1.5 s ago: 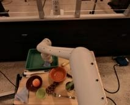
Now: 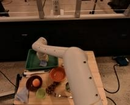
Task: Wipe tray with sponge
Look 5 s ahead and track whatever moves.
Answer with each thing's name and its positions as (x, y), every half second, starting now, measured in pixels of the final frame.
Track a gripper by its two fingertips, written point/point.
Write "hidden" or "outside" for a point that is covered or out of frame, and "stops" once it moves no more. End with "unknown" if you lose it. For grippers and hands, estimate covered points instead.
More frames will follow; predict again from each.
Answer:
blue sponge: (43, 63) (45, 62) (47, 61) stops
robot gripper: (41, 61)/(46, 62) (43, 60)/(48, 61) (45, 59)/(49, 60) stops

